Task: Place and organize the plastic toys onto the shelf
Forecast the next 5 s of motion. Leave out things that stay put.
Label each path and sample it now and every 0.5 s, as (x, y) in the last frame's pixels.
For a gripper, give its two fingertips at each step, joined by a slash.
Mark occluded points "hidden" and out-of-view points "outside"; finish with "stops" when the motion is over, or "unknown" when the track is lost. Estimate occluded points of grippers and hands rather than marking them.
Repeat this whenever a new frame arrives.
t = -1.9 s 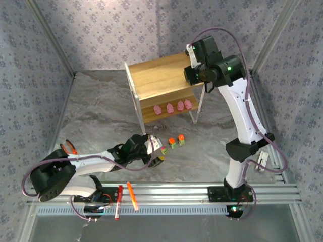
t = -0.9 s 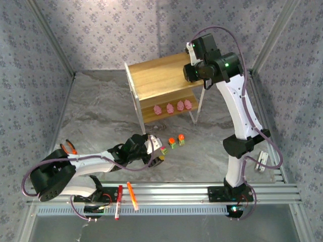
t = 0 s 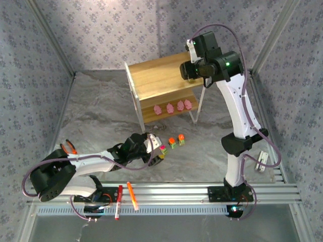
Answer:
robot's left gripper: (154, 139)/(163, 155) (153, 138)/(162, 154) (151, 137)/(161, 152) (146, 135)/(157, 150) (146, 139)/(157, 153) stops
robot's right gripper: (185, 71)/(196, 68) (188, 80)/(201, 77) (190, 111)/(203, 107) (184, 134)/(194, 131) (181, 137)/(190, 135) (178, 136)/(185, 135) (178, 138)/(184, 137) (179, 140)/(185, 139) stops

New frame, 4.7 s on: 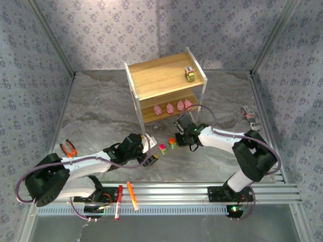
orange and green toy truck: hidden hidden hidden hidden hidden hidden (187, 114) (177, 99) (173, 81) hidden hidden
robot's right gripper: (179, 140)/(184, 140) (180, 140)/(185, 139) (182, 139)/(187, 138) (183, 139)/(187, 139) (183, 139)/(188, 138) (185, 134)/(190, 133) (185, 119)/(191, 118) (175, 102)/(182, 100) (171, 81)/(177, 79) (174, 79)/(180, 77) (175, 79)/(181, 77)

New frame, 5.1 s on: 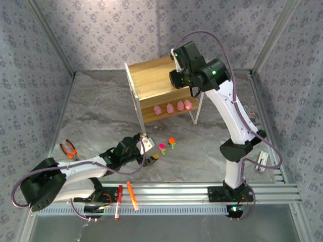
robot's right gripper: (175, 78)/(180, 76) (176, 78)/(182, 77) (177, 79)/(182, 77) (176, 80)/(182, 78) (175, 80)/(183, 78) (175, 76)/(185, 73) (178, 75)/(189, 71) (180, 84)/(193, 79) (182, 105)/(196, 100) (183, 121)/(197, 116) (178, 134)/(193, 129)

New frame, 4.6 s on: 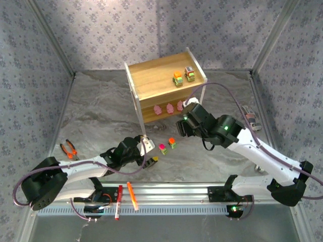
robot's right gripper: (181, 124)/(196, 119) (177, 137)/(191, 132) (173, 140)/(183, 136) (171, 140)/(178, 138) (170, 143)/(176, 140) (170, 143)/(176, 141) (170, 145)/(176, 142) (170, 144)/(175, 142) (171, 142)/(175, 140) (172, 142)/(176, 140) (173, 142)/(178, 140)

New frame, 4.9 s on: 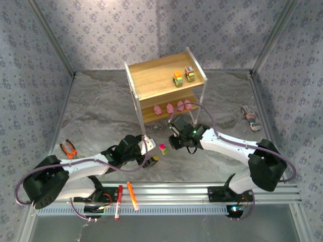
orange and green toy truck: hidden hidden (174, 136) hidden hidden hidden (163, 81) hidden hidden hidden hidden
robot's left gripper: (148, 141)/(157, 157) (148, 140)/(157, 155) (148, 140)/(157, 155) (148, 139)/(157, 155) (147, 138)/(157, 153) (145, 136)/(156, 150) stops
robot's right gripper: (173, 142)/(178, 140) (175, 142)/(180, 140) (173, 137)/(178, 135) (173, 122)/(178, 120) (167, 104)/(173, 102) (162, 86)/(169, 84) (165, 82)/(171, 81) (164, 85)/(169, 83) (164, 84)/(170, 82) (164, 84)/(172, 82) (163, 83)/(173, 80)

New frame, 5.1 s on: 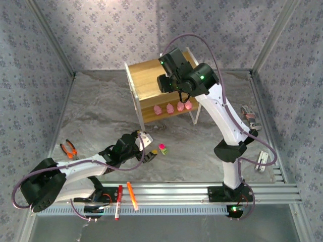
robot's right gripper: (163, 83)/(173, 80) (167, 85)/(177, 81) (169, 93)/(180, 89) (172, 106)/(185, 102) (171, 121)/(185, 117) (167, 132)/(181, 127) (166, 140)/(178, 136) (162, 145)/(172, 141) (159, 147)/(167, 144) (160, 150)/(167, 147) (160, 149)/(168, 146)

